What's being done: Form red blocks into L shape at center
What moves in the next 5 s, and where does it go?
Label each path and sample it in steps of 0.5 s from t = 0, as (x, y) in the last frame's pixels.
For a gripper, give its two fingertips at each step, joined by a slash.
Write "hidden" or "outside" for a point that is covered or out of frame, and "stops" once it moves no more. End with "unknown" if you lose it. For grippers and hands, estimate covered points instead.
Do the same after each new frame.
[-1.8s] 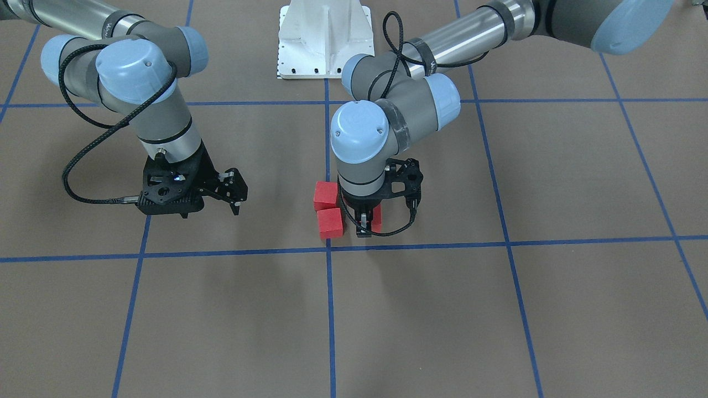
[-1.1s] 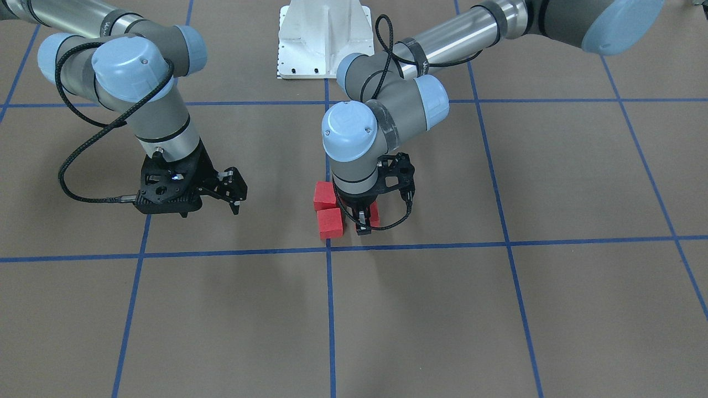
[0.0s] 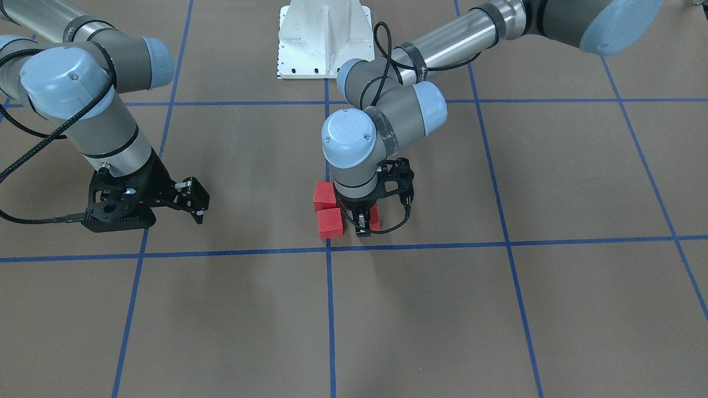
red block: (367, 217) (363, 214) (357, 214) stops
robot's left gripper: (362, 209)/(363, 230) (355, 207)/(357, 228) (351, 207)/(352, 228) (350, 207)/(351, 228) (350, 206)/(351, 227) (350, 206)/(351, 227) (350, 206)/(352, 227) (350, 207)/(352, 228) (350, 207)/(352, 228) (350, 200)/(352, 233) (350, 197)/(352, 233)

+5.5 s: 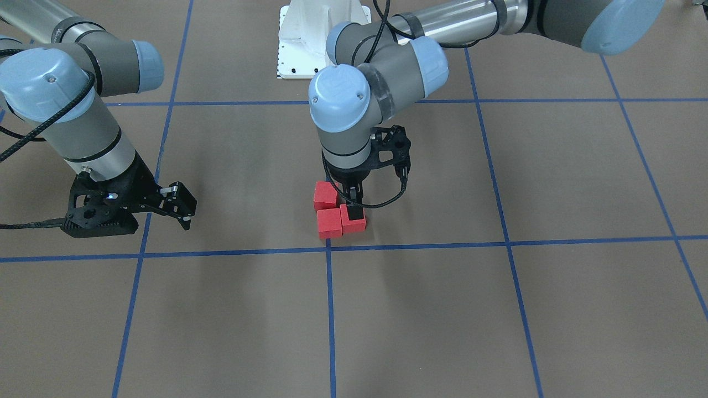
robot's left gripper: (354, 174)/(357, 213) (419, 166)/(410, 207) (544, 161)/(513, 192) (702, 152)/(651, 166) outside outside outside outside stops
robot's right gripper: (186, 227)/(135, 231) (148, 239)/(94, 240) (49, 242)/outside outside outside outside outside outside outside outside outside

